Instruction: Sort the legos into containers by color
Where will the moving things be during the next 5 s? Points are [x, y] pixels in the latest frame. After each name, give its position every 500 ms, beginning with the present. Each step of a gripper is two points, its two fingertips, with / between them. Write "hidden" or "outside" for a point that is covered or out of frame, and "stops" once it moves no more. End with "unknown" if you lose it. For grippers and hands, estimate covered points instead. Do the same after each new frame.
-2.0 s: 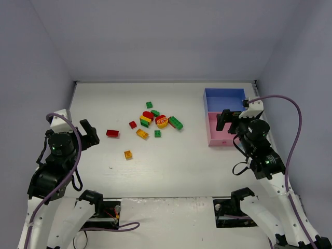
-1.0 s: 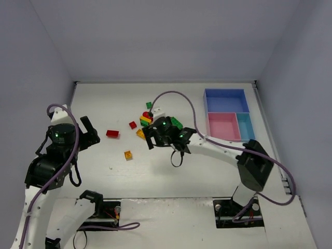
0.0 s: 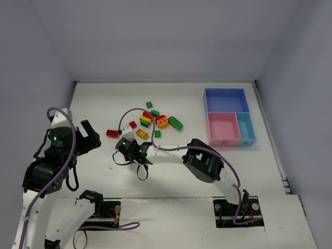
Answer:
robot's left gripper: [78, 142]/[98, 134] [88, 138]/[107, 132] [98, 134]/[117, 129] [98, 135]/[116, 131] [99, 135]/[117, 132] [97, 137]/[116, 133] [92, 142]/[111, 138] [91, 144]/[110, 140] [95, 141]/[113, 136] [99, 138]/[117, 134] [100, 138]/[118, 134]
robot's right gripper: [127, 153]/[132, 151] [189, 114]/[195, 114] [242, 115]/[249, 117] [243, 121]/[250, 124] [229, 114]/[242, 118] [153, 126]/[164, 117] [139, 143]/[148, 133] [141, 138]/[145, 134] [190, 111]/[196, 109] [237, 119]/[243, 121] [239, 123]/[247, 125]

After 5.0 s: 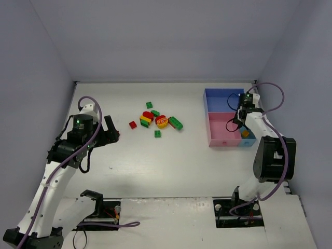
small green square brick: [158, 134] [158, 134] [158, 134] hidden hidden hidden hidden [219, 136] [219, 136] hidden hidden
robot's right gripper: [239, 123]/[246, 125] [230, 119]/[244, 122] [170, 126]/[184, 123] [149, 135]/[161, 132] [155, 134]/[161, 133] [191, 117]/[198, 118] [222, 128]/[228, 130] [208, 119]/[220, 121] [167, 110]/[175, 105] [152, 120]/[158, 115] [154, 118]/[159, 113]

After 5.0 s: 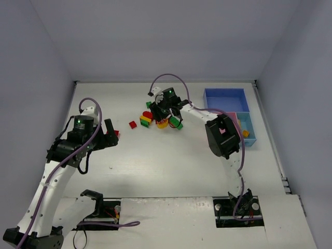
chunky green brick: hidden hidden hidden [157, 113] [187, 105] hidden hidden [225, 129] stops
robot's left gripper: [99, 143]/[117, 139] [99, 143]/[117, 139] [98, 142]/[116, 139] [98, 142]/[116, 139] [98, 142]/[116, 138] [101, 139]/[119, 135] [102, 138]/[120, 134] [99, 142]/[117, 137] [94, 148]/[113, 142] stops
robot's right gripper: [154, 118]/[159, 113] [152, 115]/[157, 110] [154, 114]/[158, 111] [157, 115]/[160, 112] [180, 106]/[184, 104] [218, 123]/[223, 123] [210, 123]/[222, 124] [158, 121]/[169, 115] [130, 129]/[138, 122] [129, 130]/[137, 124] [131, 126]/[136, 123]

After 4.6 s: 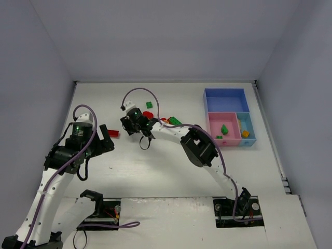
long red brick: [113, 133] [113, 133] [113, 133] hidden [113, 133] [112, 134] [113, 132] [124, 121] [142, 115] hidden [145, 114]
robot's left gripper: [94, 150]/[112, 144] [95, 150]/[113, 144] [98, 146]/[116, 141] [102, 142]/[119, 136] [103, 143]/[117, 134] [106, 138]/[116, 128] [108, 135]/[111, 132] [122, 121]/[125, 117] [142, 110]/[144, 108] stops
robot's right gripper: [129, 129]/[137, 123] [131, 126]/[136, 123] [154, 98]/[160, 95] [222, 93]/[229, 93] [222, 98]/[232, 99] [216, 93]/[228, 94] [196, 105]/[208, 103] [160, 124]/[170, 118] [144, 124]/[154, 119] [140, 118]/[149, 114] [143, 117]/[147, 115]

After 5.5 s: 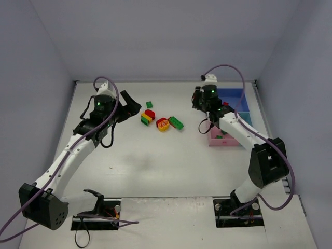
small green square brick: [149, 105] [149, 105] hidden [149, 105] hidden [158, 104] [165, 114] hidden hidden hidden hidden
rounded red brick: [150, 114] [150, 114] [150, 114] [150, 114] [150, 117] [150, 122] hidden hidden hidden [150, 122] [150, 122]
yellow and green brick stack: [146, 120] [146, 120] [146, 120] [146, 120] [146, 122] [146, 128] [146, 128] [146, 128] [146, 128] [146, 128] hidden
robot's left gripper: [125, 113]/[140, 106] [130, 115]/[146, 112] [139, 109]/[154, 106] [143, 109]/[155, 106] [147, 109]/[151, 108] [156, 104]/[160, 106] [162, 113]/[165, 117] [163, 114]/[166, 119] [161, 112]/[168, 122] [144, 119]/[159, 125] [135, 124]/[150, 128]
robot's right gripper: [194, 101]/[198, 101] [217, 101]/[225, 102] [216, 97]/[227, 99] [208, 104]/[221, 106] [203, 108]/[215, 109] [182, 104]/[192, 103] [166, 112]/[174, 111] [163, 115]/[169, 114] [165, 117]/[168, 116] [213, 117]/[218, 119] [217, 123]/[228, 126]

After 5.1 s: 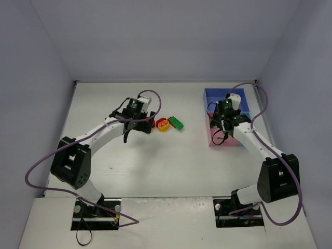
rounded red brick: [150, 122] [150, 122] [150, 122] [150, 122] hidden hidden [155, 118] [159, 120] [161, 121] [175, 110] [190, 99]
yellow and green brick stack: hidden hidden hidden hidden [145, 128] [146, 126] [148, 122] [150, 123] [152, 124] [153, 124] hidden
robot's left gripper: [135, 125]/[150, 129] [136, 129]/[150, 136] [138, 126]/[151, 133] [140, 123]/[153, 130] [142, 124]/[152, 129] [141, 125]/[150, 131] [149, 116]/[157, 126] [152, 118]/[159, 129] [152, 118]/[159, 129] [153, 120]/[160, 130] [149, 123]/[157, 131]
robot's right gripper: [216, 122]/[227, 125] [211, 116]/[223, 118] [207, 120]/[218, 122] [205, 121]/[216, 122] [204, 120]/[215, 121] [195, 117]/[207, 117] [166, 117]/[177, 116] [157, 118]/[167, 118] [156, 121]/[161, 121] [168, 113]/[172, 113] [211, 93]/[216, 95]

